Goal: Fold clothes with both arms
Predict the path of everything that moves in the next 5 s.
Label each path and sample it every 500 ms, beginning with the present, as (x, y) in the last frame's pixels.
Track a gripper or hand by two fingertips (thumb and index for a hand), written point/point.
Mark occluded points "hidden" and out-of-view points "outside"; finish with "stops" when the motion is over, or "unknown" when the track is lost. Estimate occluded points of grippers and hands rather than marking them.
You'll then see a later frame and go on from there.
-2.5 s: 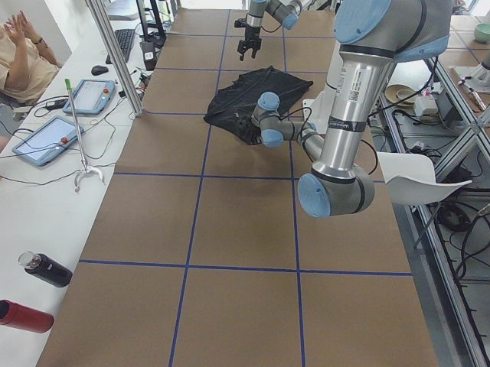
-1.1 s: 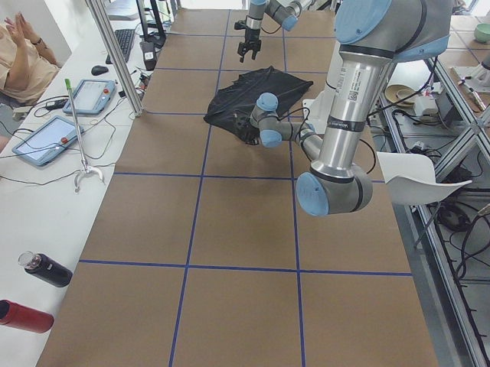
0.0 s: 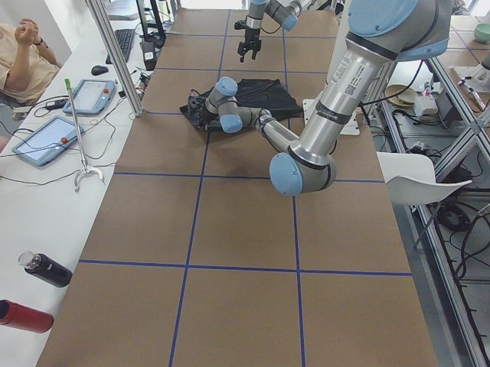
black shirt: (243, 105) (229, 108) (218, 111) (218, 112) (218, 112) (218, 112) (218, 112) (218, 112) (218, 112) (220, 111) (223, 110)
hand on the left: (20, 28)/(26, 21) (25, 29)/(32, 23) (29, 29)/(36, 23) (30, 26)/(36, 20) (26, 24)/(29, 16) (21, 23)/(24, 14) (20, 24)/(24, 15) (19, 24)/(24, 17) (18, 22)/(20, 13) (16, 24)/(19, 14) (13, 26)/(17, 17)
hand on the right: (27, 26)/(25, 19) (32, 27)/(32, 20) (36, 27)/(36, 21) (36, 25)/(37, 18) (32, 25)/(31, 17) (28, 25)/(26, 17) (27, 25)/(26, 17) (25, 25)/(25, 17) (25, 25)/(23, 16) (24, 23)/(22, 14) (23, 22)/(21, 12)
robot's left gripper: (198, 128)/(198, 127) (166, 119)/(166, 119) (159, 119)/(160, 116) (168, 133)/(169, 123) (185, 139)/(186, 129) (197, 144)/(199, 134) stops
robot's right gripper: (243, 62)/(253, 59) (241, 63)/(252, 61) (238, 70)/(249, 67) (244, 82)/(254, 78) (260, 92)/(261, 84) (266, 98)/(261, 90) (264, 99)/(261, 95) (264, 99)/(262, 97) (266, 100)/(263, 98) (263, 98)/(263, 98) (264, 92)/(264, 92)

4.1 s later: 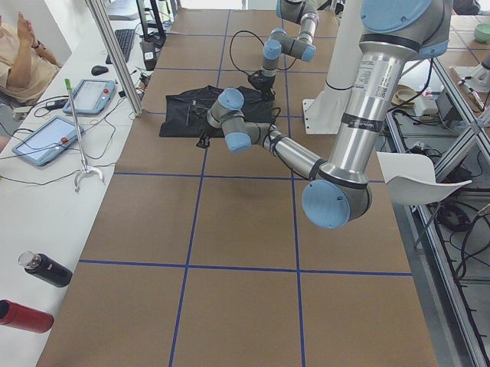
hand on the left: (18, 22)/(20, 12) (15, 24)/(18, 15) (13, 26)/(17, 17) (16, 23)/(19, 14) (15, 21)/(16, 12) (7, 21)/(6, 11) (11, 20)/(10, 10) (11, 20)/(13, 11) stops
hand on the right: (24, 24)/(22, 16) (24, 23)/(21, 14) (23, 22)/(21, 12) (23, 22)/(21, 13) (21, 23)/(19, 14) (16, 24)/(11, 15) (17, 21)/(12, 11) (18, 20)/(14, 10) stops
robot's right gripper: (266, 100)/(264, 98) (262, 97)/(262, 97) (266, 91)/(266, 91) (271, 90)/(271, 90) (270, 90)/(268, 85) (266, 92)/(270, 83) (263, 93)/(271, 88) (263, 92)/(270, 89) (264, 93)/(272, 89) stops

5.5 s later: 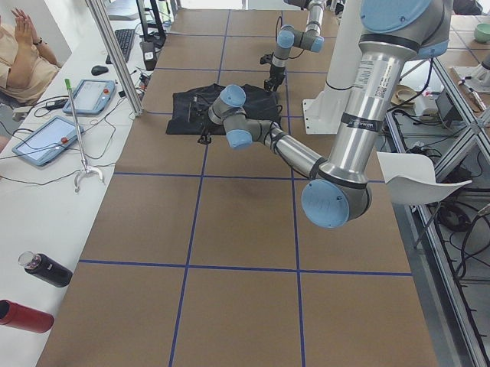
hand on the left: (15, 21)/(15, 11) (4, 24)/(6, 13) (6, 24)/(8, 13) (9, 23)/(12, 13) (11, 23)/(13, 13) (11, 23)/(12, 14) (11, 23)/(13, 14) (11, 22)/(14, 12) stops
robot's left gripper: (200, 141)/(201, 130) (200, 141)/(201, 130) (200, 141)/(201, 130) (211, 134)/(210, 123) (245, 127)/(240, 116) (271, 129)/(264, 120) (280, 132)/(274, 123) (283, 134)/(277, 125) (281, 130)/(280, 128) (281, 125)/(281, 124) (284, 119)/(283, 119)
robot's right gripper: (268, 95)/(275, 91) (270, 94)/(273, 93) (271, 93)/(271, 93) (272, 88)/(272, 88) (273, 85)/(273, 85) stops

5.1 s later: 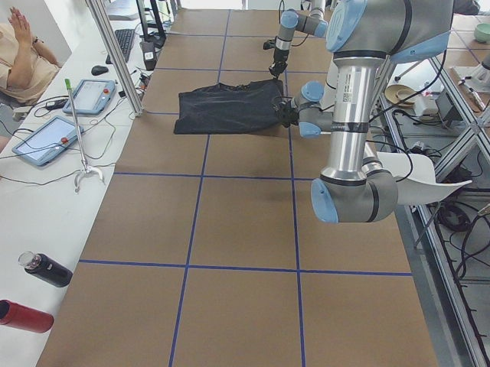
black shirt: (230, 108) (229, 107) (227, 106) (220, 106) (215, 106) (213, 107) stops
robot's left gripper: (284, 118)/(284, 118) (283, 108)/(282, 108) (257, 100)/(257, 100) (225, 105)/(225, 105) (205, 111)/(205, 111) (191, 114)/(191, 114) (169, 127)/(166, 118) (173, 134)/(169, 115) (182, 151)/(187, 133) (192, 190)/(205, 173) (210, 229)/(224, 207)
robot's right gripper: (276, 81)/(276, 81) (280, 74)/(280, 74) (260, 71)/(261, 71) (234, 72)/(234, 72) (217, 74)/(217, 74) (203, 79)/(203, 79) (186, 77)/(191, 75) (182, 68)/(191, 62) (199, 43)/(204, 36) (227, 19)/(229, 12) (250, 9)/(249, 3)

